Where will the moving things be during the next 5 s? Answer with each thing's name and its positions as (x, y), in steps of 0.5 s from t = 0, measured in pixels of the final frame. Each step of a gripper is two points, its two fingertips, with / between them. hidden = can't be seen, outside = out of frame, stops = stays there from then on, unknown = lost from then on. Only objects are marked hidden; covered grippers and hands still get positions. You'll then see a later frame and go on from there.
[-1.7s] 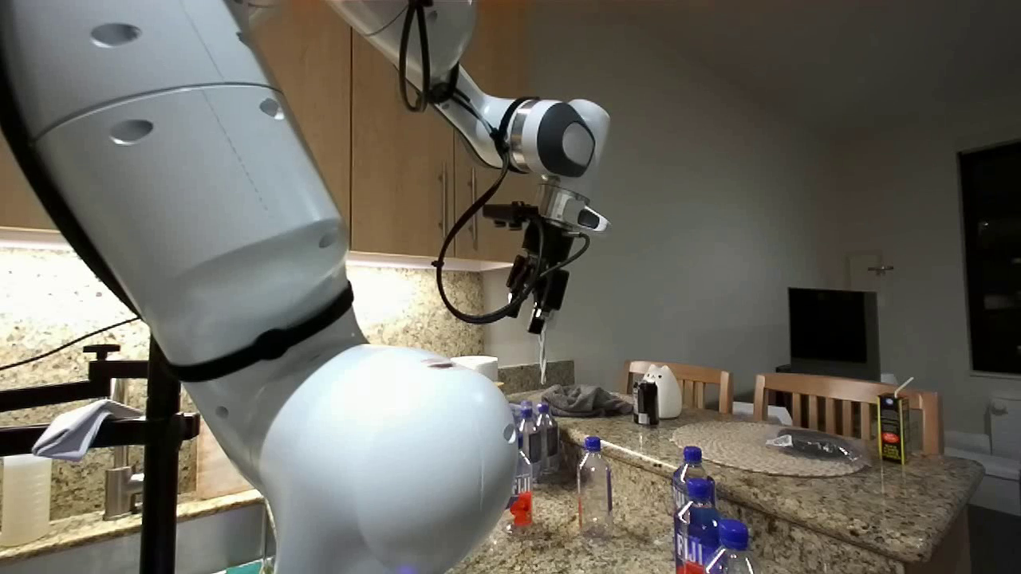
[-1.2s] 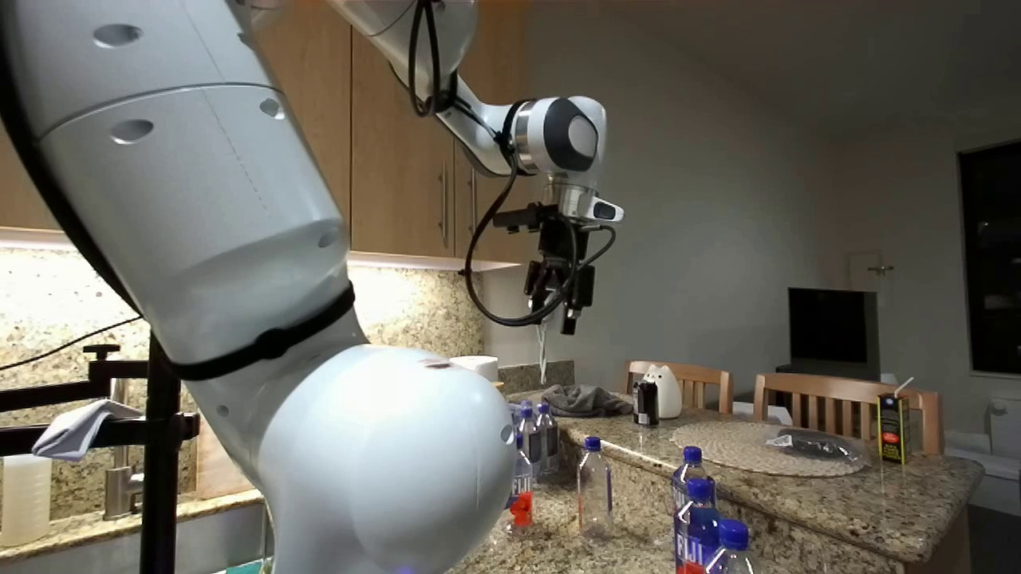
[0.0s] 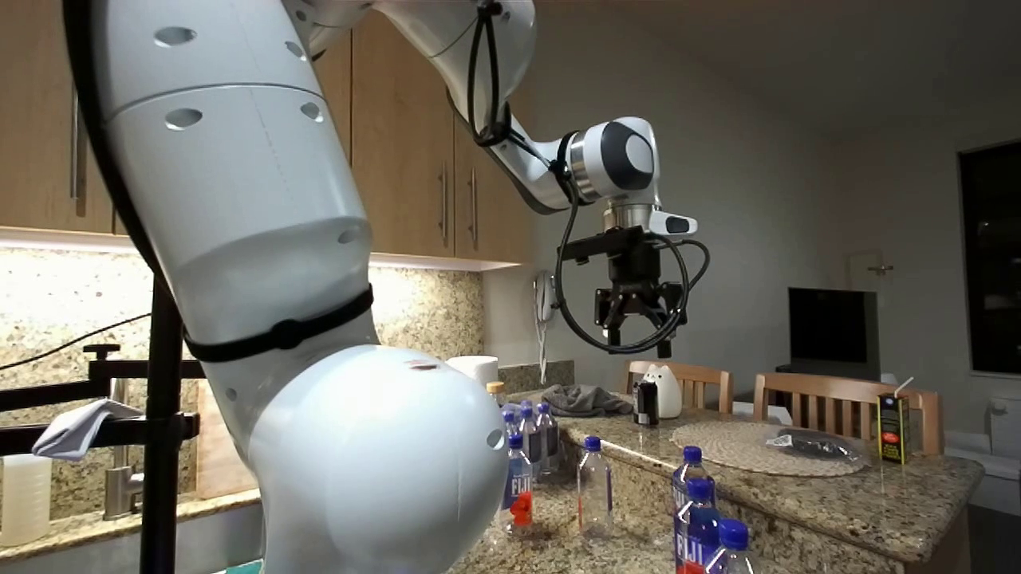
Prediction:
gripper: (664, 358)/(618, 355) (674, 378)/(628, 373) (708, 415)/(660, 414) (743, 462)/(692, 454) (750, 495)/(699, 478) (744, 510)/(693, 490) (738, 507)/(686, 487) (724, 512)/(686, 497) (713, 507)/(694, 499) (715, 506)/(693, 498) (723, 494)/(680, 478)

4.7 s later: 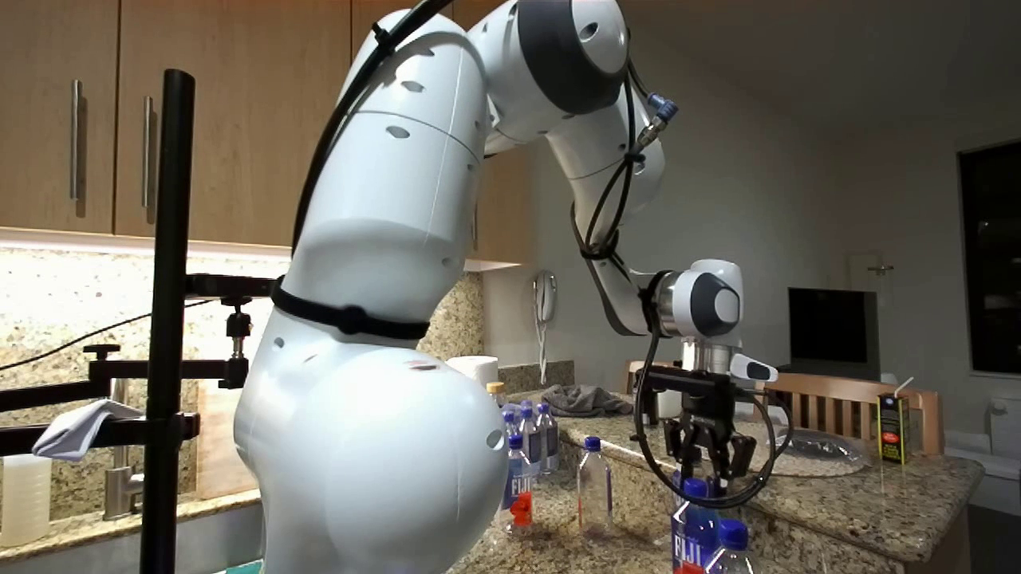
Fiji water bottle: (696, 539) (696, 539) (694, 539) (685, 539) (677, 539) (673, 542) (675, 546) (684, 549) stops
gripper: (719, 504)/(689, 492) (718, 493)/(679, 479) (702, 498)/(684, 490) (700, 498)/(682, 491) (686, 499)/(667, 492) (674, 508)/(655, 500) (684, 515)/(665, 507) (694, 519)/(674, 511) (695, 521)/(675, 513) (693, 523)/(674, 514) (701, 524)/(664, 508)

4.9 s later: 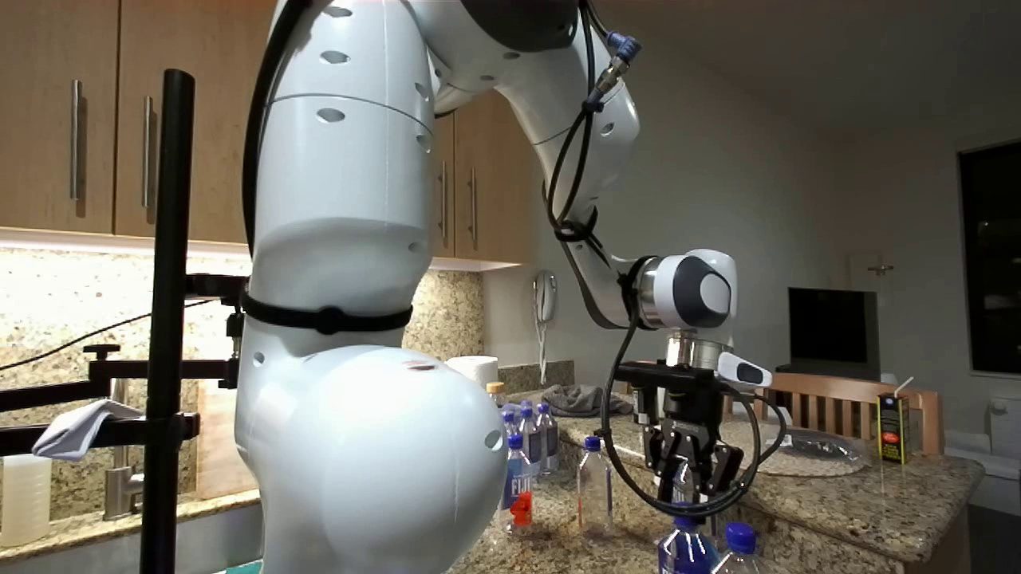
gripper: (697, 524)/(667, 511) (713, 511)/(659, 490) (736, 460)/(680, 448) (760, 436)/(706, 428) (749, 447)/(704, 438) (723, 449)/(687, 443) (717, 460)/(683, 453) (712, 467)/(688, 462) (706, 465)/(693, 462) stops

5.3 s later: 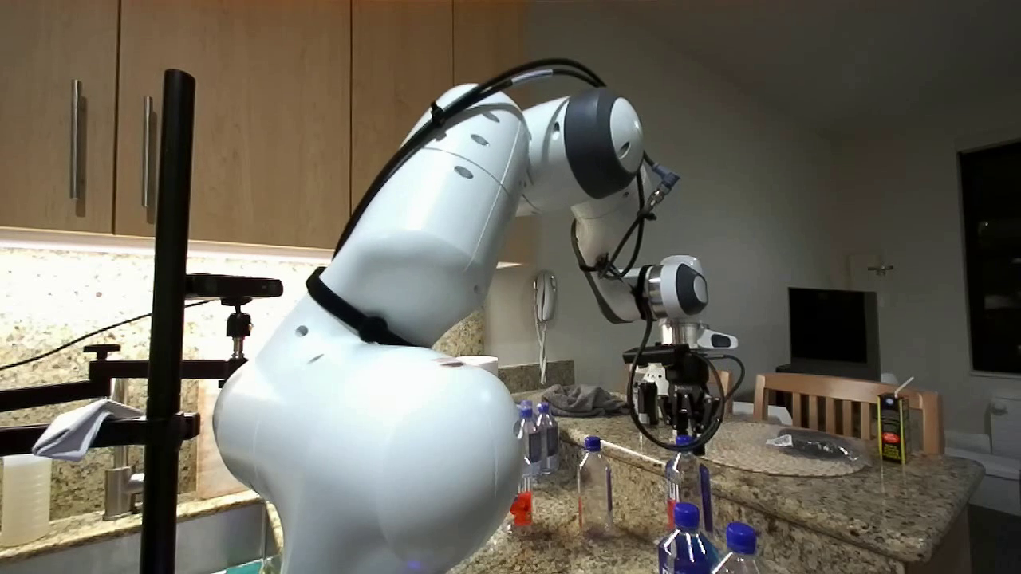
Fiji water bottle: (688, 496) (671, 494) (654, 514) (639, 528) (630, 535) (629, 536) (632, 539) (642, 537) stops
gripper: (700, 456)/(686, 453) (684, 449)/(668, 447) (671, 469)/(651, 465) (653, 486)/(631, 482) (645, 497)/(623, 493) (644, 500)/(622, 496) (648, 502)/(626, 498) (657, 501)/(636, 497) (660, 504)/(638, 500) stops

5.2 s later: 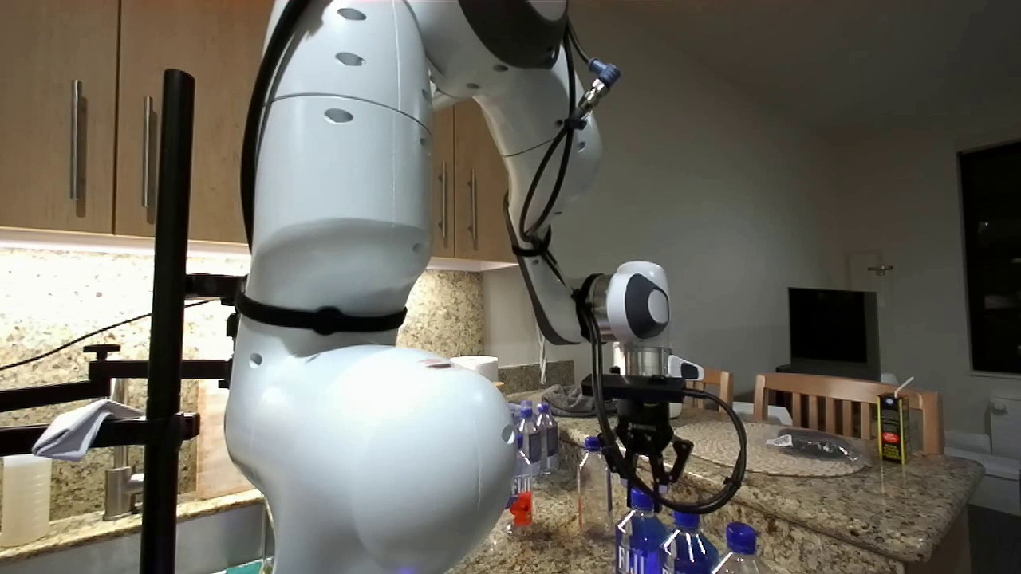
gripper: (657, 512)/(635, 507) (675, 497)/(627, 489) (688, 466)/(631, 460) (675, 423)/(625, 423) (632, 423)/(594, 423) (632, 423)/(598, 422) (606, 432)/(590, 427) (602, 441)/(599, 430) (599, 446)/(600, 432) (594, 451)/(595, 437) (590, 451)/(591, 443)

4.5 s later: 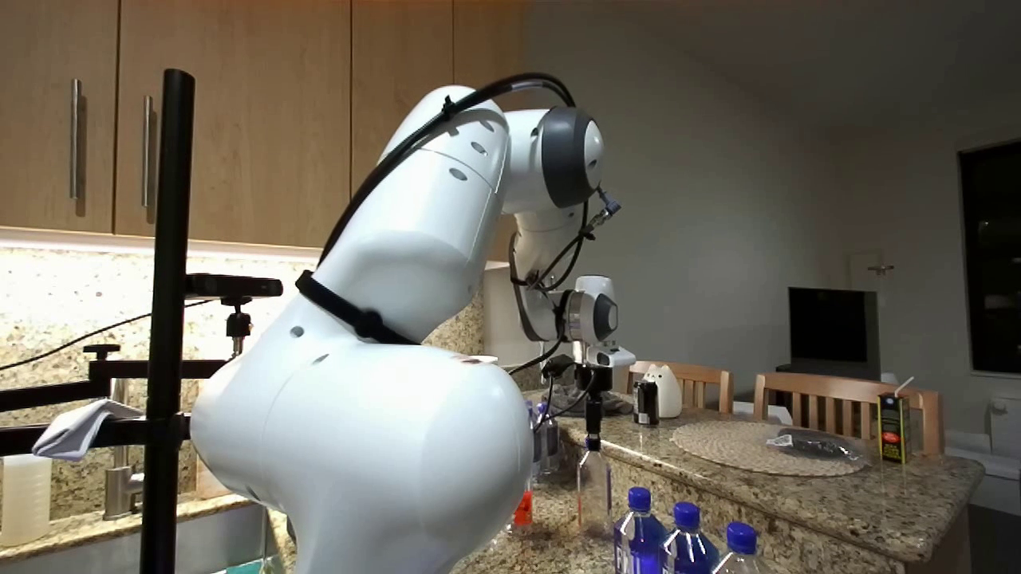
Fiji water bottle: (594, 490) (590, 485) (585, 483) (581, 481) (585, 475) (589, 479) (592, 483) (592, 485) (591, 490) (597, 509) (601, 525)
gripper: (594, 451)/(595, 437) (591, 451)/(591, 443) (586, 451)/(587, 445) (581, 451)/(581, 446) (584, 443)/(581, 439) (602, 439)/(593, 434) (603, 449)/(589, 444) (603, 448)/(588, 443) (600, 452)/(586, 447) (610, 473)/(596, 469) (608, 482)/(596, 477)

